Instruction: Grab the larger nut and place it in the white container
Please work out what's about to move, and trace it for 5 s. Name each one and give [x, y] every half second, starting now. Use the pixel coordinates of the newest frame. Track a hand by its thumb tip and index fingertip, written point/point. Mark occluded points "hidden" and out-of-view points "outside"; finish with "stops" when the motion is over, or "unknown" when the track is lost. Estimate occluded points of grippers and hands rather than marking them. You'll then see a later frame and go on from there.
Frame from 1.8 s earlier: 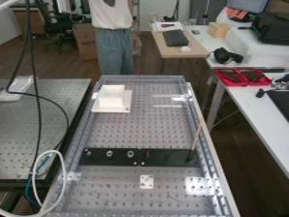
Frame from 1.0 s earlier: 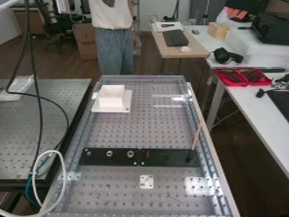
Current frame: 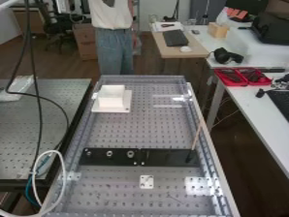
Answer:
white and grey robot hand: outside outside outside outside [129, 22]/[161, 21] [126, 34]/[156, 43] [115, 57]/[145, 69] [102, 88]/[131, 103] [99, 118]/[118, 135] [103, 137]/[117, 150] [105, 143]/[117, 151]
human hand in black glove on the left: outside outside outside outside outside outside [118, 9]/[125, 13] [116, 19]/[123, 23] [117, 27]/[123, 31] [120, 32]/[127, 37] [120, 35]/[127, 39]

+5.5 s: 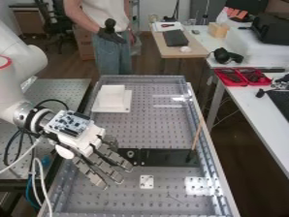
white and grey robot hand: [106, 145]/[116, 150] [106, 146]/[117, 150] [107, 147]/[117, 151] [107, 148]/[117, 151] [107, 150]/[117, 152] stops

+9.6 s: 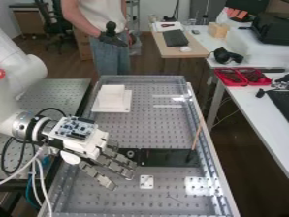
white and grey robot hand: [106, 152]/[115, 152] [106, 153]/[114, 154] [106, 153]/[115, 154] [107, 153]/[115, 154] [109, 149]/[116, 149] [111, 142]/[119, 142] [113, 116]/[122, 115] [116, 83]/[125, 81] [118, 71]/[127, 69] [116, 77]/[125, 75] [114, 84]/[123, 80]
human hand in black glove on the left: [121, 40]/[128, 46] [121, 40]/[129, 46] [122, 40]/[129, 46] [122, 41]/[130, 46] [123, 35]/[130, 41] [123, 27]/[131, 32] [123, 17]/[131, 21] [122, 10]/[130, 13] [121, 12]/[129, 16] [120, 17]/[127, 21] [118, 21]/[125, 25]

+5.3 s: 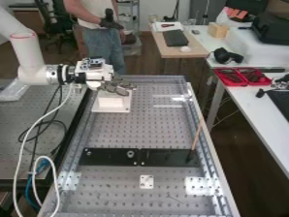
white and grey robot hand: [113, 88]/[121, 84] [113, 86]/[124, 81] [114, 76]/[128, 71] [123, 32]/[143, 27] [135, 12]/[168, 3] [143, 11]/[178, 2] [147, 11]/[182, 2] [146, 12]/[181, 3] [142, 13]/[176, 8] [142, 16]/[175, 13] [145, 17]/[178, 14]
human hand in black glove on the left: [117, 24]/[124, 28] [118, 13]/[125, 16] [118, 4]/[126, 6] outside outside outside outside outside outside outside outside
bare human hand on the right: [122, 39]/[126, 43] [126, 39]/[129, 44] [136, 39]/[140, 42] [163, 38]/[172, 37] [165, 40]/[175, 38] [165, 40]/[175, 38] [166, 40]/[176, 38] [175, 45]/[184, 43] [179, 48]/[188, 46] stops

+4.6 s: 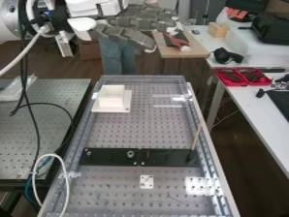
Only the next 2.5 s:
white and grey robot hand: [143, 16]/[175, 14] [145, 17]/[178, 14] [147, 17]/[182, 14] [142, 13]/[177, 7] stops
bare human hand on the right: [179, 48]/[188, 46] [179, 48]/[188, 46] [164, 41]/[173, 37] [167, 41]/[175, 38] outside outside

